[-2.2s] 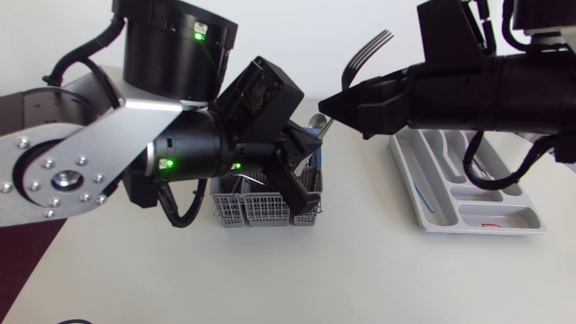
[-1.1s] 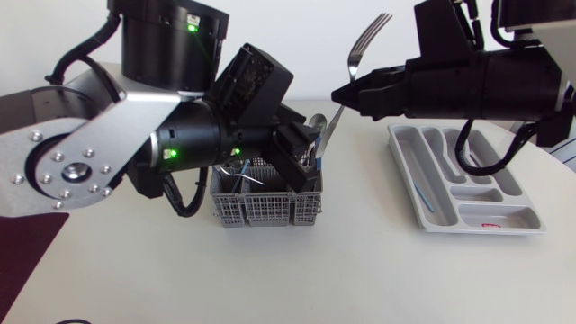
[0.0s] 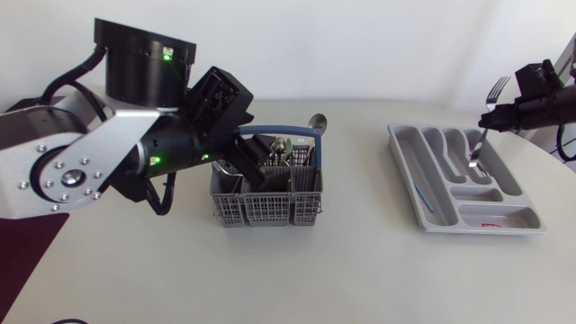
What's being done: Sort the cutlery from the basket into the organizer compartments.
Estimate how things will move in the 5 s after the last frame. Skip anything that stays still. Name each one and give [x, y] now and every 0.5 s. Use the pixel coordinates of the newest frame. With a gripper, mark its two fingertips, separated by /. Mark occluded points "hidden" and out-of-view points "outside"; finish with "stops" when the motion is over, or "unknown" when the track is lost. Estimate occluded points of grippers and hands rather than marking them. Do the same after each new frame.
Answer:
silver fork: [487, 121] [483, 133] [479, 144] [470, 145] [455, 156] [454, 157] hidden hidden hidden hidden hidden
robot's left gripper: [254, 125]/[276, 148] [245, 127]/[267, 152] [244, 130]/[266, 154] [238, 130]/[261, 155] [219, 133]/[242, 158] [186, 135]/[211, 160] [170, 140]/[196, 164] [171, 150]/[194, 173] [176, 157]/[196, 178] [177, 164]/[195, 182] [179, 166]/[196, 183]
robot's right gripper: [477, 127]/[478, 126] [483, 140]/[484, 140] [472, 155]/[473, 155] [465, 152]/[466, 152] [453, 165]/[461, 165] [462, 154]/[484, 152] [414, 131]/[440, 121] [319, 156]/[342, 133] [260, 191]/[280, 164] [229, 190]/[245, 169] [214, 187]/[226, 170]

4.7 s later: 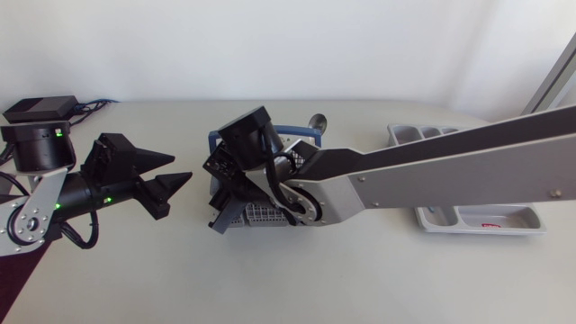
silver fork: hidden hidden hidden hidden [254, 140] [251, 130] [247, 125] [245, 118] [248, 113] [249, 109] [252, 127]
robot's left gripper: [177, 164]/[194, 181] [179, 166]/[196, 183] [180, 167]/[197, 184] [183, 166]/[199, 183] [190, 167]/[206, 187] [230, 154]/[244, 182] [251, 160]/[257, 193] [266, 163]/[271, 197] [271, 166]/[275, 201] [273, 182]/[273, 182] [273, 196]/[273, 196]
robot's right gripper: [218, 191]/[233, 172] [212, 184]/[222, 170] [216, 179]/[218, 177] [216, 182]/[217, 182] [214, 144]/[214, 144] [213, 109]/[213, 109] [207, 102]/[207, 102] [197, 83]/[197, 83] [201, 77]/[201, 77] [201, 61]/[218, 61] [260, 64]/[285, 55]

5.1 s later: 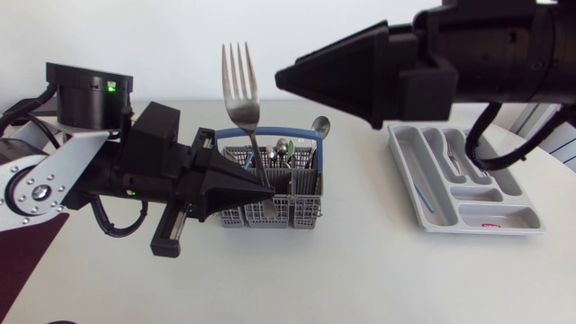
silver fork: [252, 130] [271, 172] [292, 211] [307, 208] [311, 206] [314, 205] [368, 168] [450, 110] [470, 130] [471, 145] [461, 154]
robot's left gripper: [275, 201]/[275, 201] [283, 234]/[283, 234] [290, 261]/[290, 261] [299, 254]/[299, 254] [304, 255]/[304, 255] [311, 234]/[307, 256] [293, 174]/[301, 214] [260, 143]/[279, 178] [245, 144]/[266, 183] [243, 140]/[266, 182] [238, 137]/[262, 180]
robot's right gripper: [269, 80]/[292, 68] [296, 183]/[308, 152] [307, 236]/[312, 196] [299, 247]/[303, 214] [296, 231]/[297, 225] [299, 228]/[299, 227] [355, 187]/[355, 187] [443, 124]/[443, 124] [471, 138]/[471, 138] [474, 149]/[474, 149] [466, 160]/[466, 160]

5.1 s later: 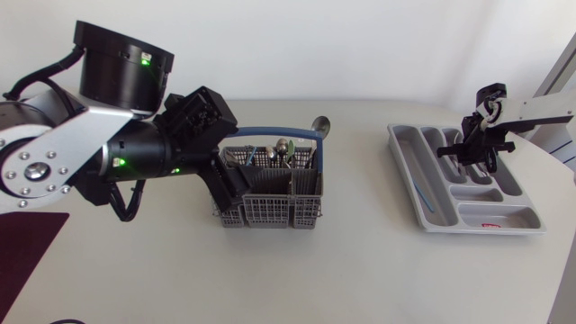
large silver spoon: [238, 167] [238, 167] [238, 167] [238, 167] [238, 167] [238, 167] [238, 167] hidden hidden hidden [232, 154]
robot's left gripper: [238, 137]/[262, 179] [229, 138]/[254, 181] [215, 137]/[242, 179] [200, 144]/[228, 183] [195, 152]/[221, 189] [203, 162]/[225, 197] [209, 172]/[229, 205] [211, 172]/[231, 204] [210, 175]/[229, 205] stops
robot's right gripper: [463, 166]/[463, 165] [457, 163]/[473, 162] [453, 144]/[484, 140] [415, 137]/[448, 125] [341, 160]/[372, 137] [268, 173]/[295, 150] [241, 164]/[261, 148] [228, 164]/[244, 151] [222, 167]/[230, 161] [219, 163]/[220, 162] [218, 156]/[218, 156]

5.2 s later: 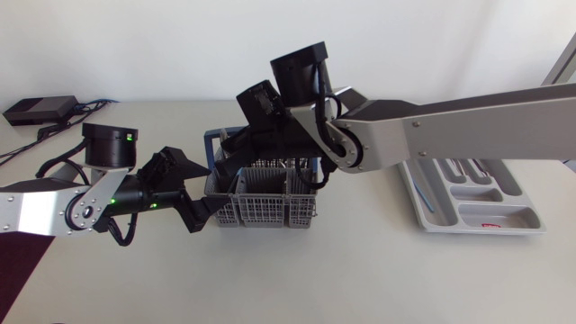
large silver spoon: [232, 154] [230, 125] [246, 130] [262, 131] [271, 121] [270, 119] [267, 115] [268, 117] [270, 125] [274, 127] [271, 118]
robot's left gripper: [212, 177]/[231, 207] [212, 178]/[232, 207] [205, 156]/[227, 190] [224, 142]/[247, 181] [258, 149]/[279, 188] [270, 141]/[285, 162] [274, 144]/[278, 149] [276, 145]/[278, 148] [278, 156]/[280, 159] [282, 163]/[283, 164] [281, 168]/[281, 168]
robot's right gripper: [221, 145]/[221, 145] [217, 110]/[217, 110] [224, 102]/[224, 102] [246, 114]/[246, 114] [264, 87]/[264, 87] [266, 87]/[266, 87] [267, 84]/[267, 84] [269, 79]/[269, 79] [266, 75]/[277, 76] [288, 91]/[306, 89] [297, 89]/[316, 85]

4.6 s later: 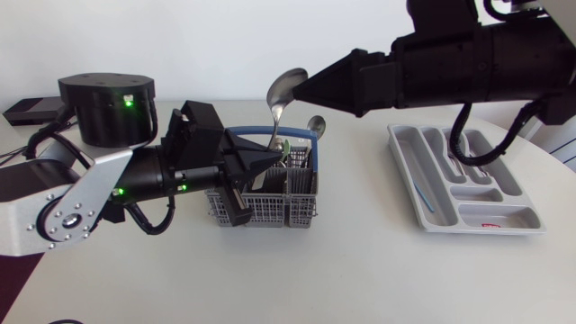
large silver spoon: [275, 127] [270, 115] [274, 106] [288, 107] [293, 114] [297, 115] [299, 114] [319, 111] [376, 112] [446, 122] [454, 136]
robot's left gripper: [283, 164]/[283, 164] [279, 167]/[279, 167] [288, 150]/[288, 150] [301, 150]/[301, 150] [303, 150]/[303, 150] [308, 154]/[308, 154] [308, 151]/[308, 151] [293, 142]/[310, 154] [258, 106]/[290, 123] [249, 106]/[282, 130] [247, 120]/[278, 151]
robot's right gripper: [289, 93]/[307, 91] [303, 98]/[321, 92] [299, 134]/[320, 121] [293, 131]/[312, 121] [288, 124]/[306, 117] [287, 123]/[299, 119] [286, 116]/[288, 115] [298, 113]/[299, 113] [382, 107]/[382, 107] [445, 123]/[446, 123] [451, 134]/[451, 134]

